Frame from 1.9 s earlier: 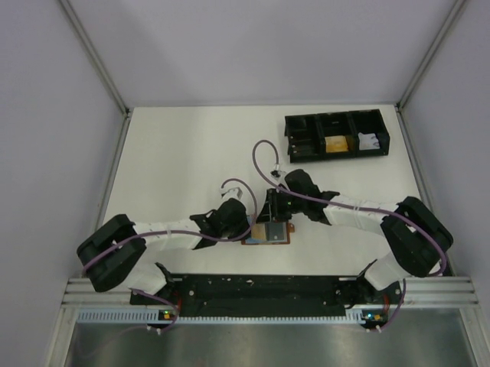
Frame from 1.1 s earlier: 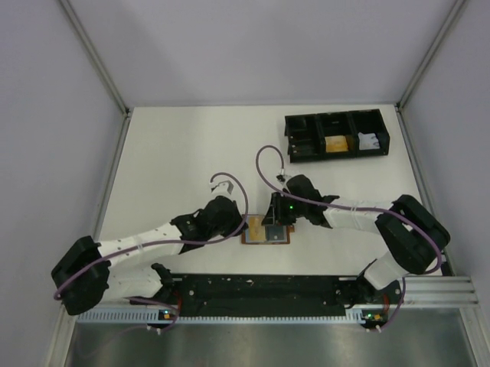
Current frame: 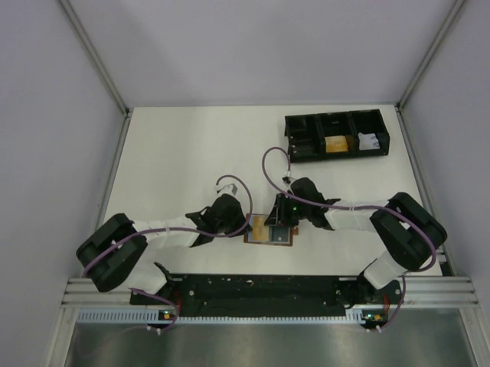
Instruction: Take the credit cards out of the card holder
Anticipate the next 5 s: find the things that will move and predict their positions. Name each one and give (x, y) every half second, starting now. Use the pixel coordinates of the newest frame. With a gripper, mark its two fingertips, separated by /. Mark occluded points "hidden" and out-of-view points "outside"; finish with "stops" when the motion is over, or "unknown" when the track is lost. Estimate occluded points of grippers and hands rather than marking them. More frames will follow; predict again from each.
gold credit card: (260, 229) (260, 229) (262, 228) (262, 228) (262, 229) (263, 229) (264, 229) (265, 228) (269, 227) stops
robot's right gripper: (266, 223)/(270, 224) (264, 223)/(266, 224) (269, 222)/(269, 222) (269, 224)/(269, 224) (267, 224)/(267, 224) (267, 222)/(268, 222) (268, 222)/(268, 222) (269, 221)/(269, 221) (275, 221)/(275, 221) stops

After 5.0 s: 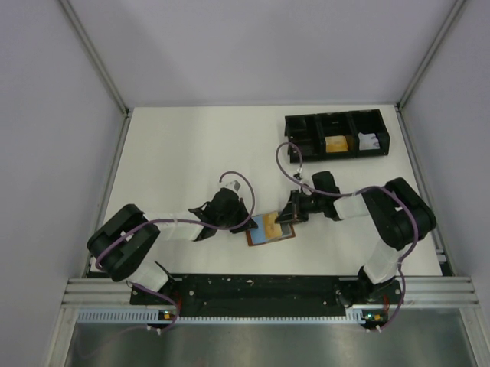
gold credit card: (272, 226) (282, 210) (287, 202) (284, 206) (281, 208) (271, 188) (268, 163) (273, 159) (280, 162) (310, 147) (335, 133)
robot's left gripper: (256, 226)/(256, 226) (254, 225)/(254, 225) (250, 190)/(268, 200) (269, 181)/(274, 208) (278, 201)/(278, 202) (268, 184)/(268, 184) (260, 160)/(260, 160) (266, 158)/(266, 158) (272, 162)/(272, 162) (242, 148)/(255, 147) (209, 152)/(233, 156)
robot's right gripper: (276, 221)/(276, 221) (290, 209)/(290, 209) (290, 192)/(290, 192) (282, 199)/(282, 199) (281, 204)/(281, 204) (290, 183)/(301, 170) (281, 180)/(288, 180) (283, 165)/(285, 165) (282, 163)/(282, 163) (305, 151)/(305, 151) (337, 133)/(337, 133)

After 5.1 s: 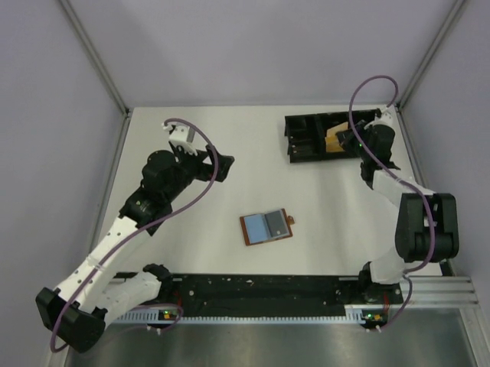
gold credit card: (338, 131) (337, 137) (336, 143) stops
black credit card: (276, 224) (276, 224) (276, 224) (276, 224) (276, 224) (277, 224) (278, 225) (278, 226) (274, 227) (266, 228) (260, 229)
robot's left gripper: (209, 153)/(233, 158) (206, 154)/(231, 159) (211, 156)/(236, 162) (233, 179)/(252, 183) (254, 209)/(270, 212) (251, 227)/(257, 227) (253, 229)/(254, 229) (253, 229)/(254, 229) (254, 230)/(255, 230) (244, 225)/(247, 224) (250, 223)/(253, 223)
robot's right gripper: (338, 133)/(338, 133) (338, 132)/(338, 132) (330, 139)/(338, 143) (334, 124)/(353, 129) (279, 187)/(294, 186) (270, 212)/(280, 211) (276, 218)/(286, 217) (278, 220)/(284, 219) (270, 219)/(274, 218) (258, 225)/(264, 225) (258, 222)/(265, 222)

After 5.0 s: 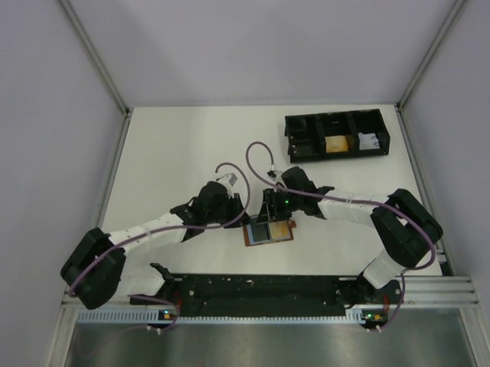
black credit card: (260, 229) (260, 229) (260, 229) (262, 228) (264, 228) (266, 228) (267, 228) (267, 227) (271, 226) (273, 226) (276, 222)
robot's left gripper: (250, 222)/(252, 221) (251, 232)/(251, 232) (253, 231)/(253, 231) (253, 230)/(253, 230) (256, 225)/(261, 224) stops
robot's right gripper: (257, 222)/(264, 221) (263, 225)/(268, 225) (269, 227)/(269, 227) (275, 224)/(275, 224) (275, 226)/(275, 226) (275, 226)/(275, 226) (275, 225)/(275, 225) (274, 224)/(275, 224) (279, 223)/(279, 223) stops

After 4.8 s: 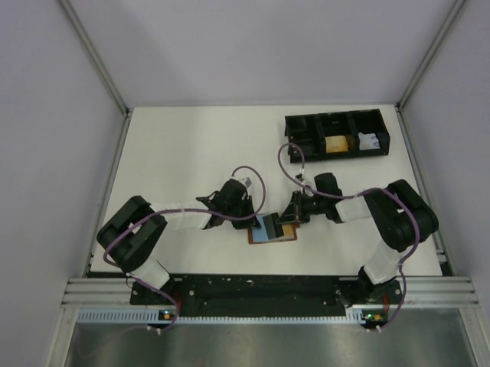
brown card holder: (273, 228) (268, 228) (264, 227) stops
black credit card: (273, 226) (279, 217) (285, 208) (285, 203) (283, 200) (270, 190) (256, 180) (261, 177) (271, 174) (288, 159) (304, 136)
gold credit card: (284, 226) (279, 226) (274, 226) hidden hidden hidden (273, 226) stops
robot's left gripper: (260, 227)/(260, 227) (257, 226)/(257, 226) (246, 204)/(266, 214) (270, 204)/(285, 228) (280, 205)/(285, 212) (280, 205)/(280, 205) (251, 184)/(251, 184) (256, 183)/(256, 183) (262, 182)/(263, 182) (237, 181)/(254, 183) (228, 202)/(251, 205)
robot's right gripper: (277, 222)/(277, 222) (288, 215)/(288, 215) (291, 205)/(291, 205) (288, 198)/(288, 198) (288, 197)/(288, 197) (285, 189)/(291, 193) (284, 172)/(292, 171) (279, 179)/(281, 176) (279, 177)/(279, 177) (297, 161)/(297, 161) (310, 131)/(310, 131)

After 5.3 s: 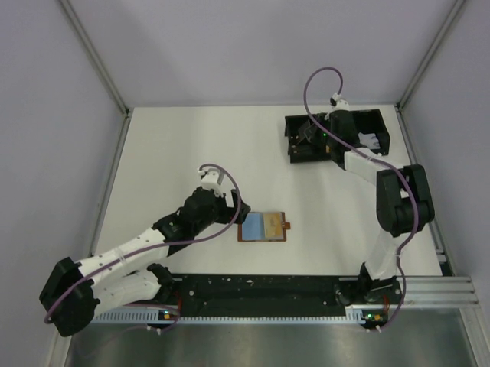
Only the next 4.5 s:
robot's left gripper: (226, 205)/(249, 207) (226, 208)/(248, 210) (230, 212)/(252, 214) (247, 219)/(265, 221) (254, 221)/(268, 220) (258, 223)/(270, 221) (260, 225)/(269, 223) (263, 225)/(268, 224) (264, 226)/(264, 226) (259, 226)/(259, 226)
robot's right gripper: (306, 131)/(306, 131) (298, 140)/(302, 141) (310, 121)/(324, 123) (284, 174)/(296, 173) (279, 214)/(280, 214) (280, 224)/(280, 224) stops

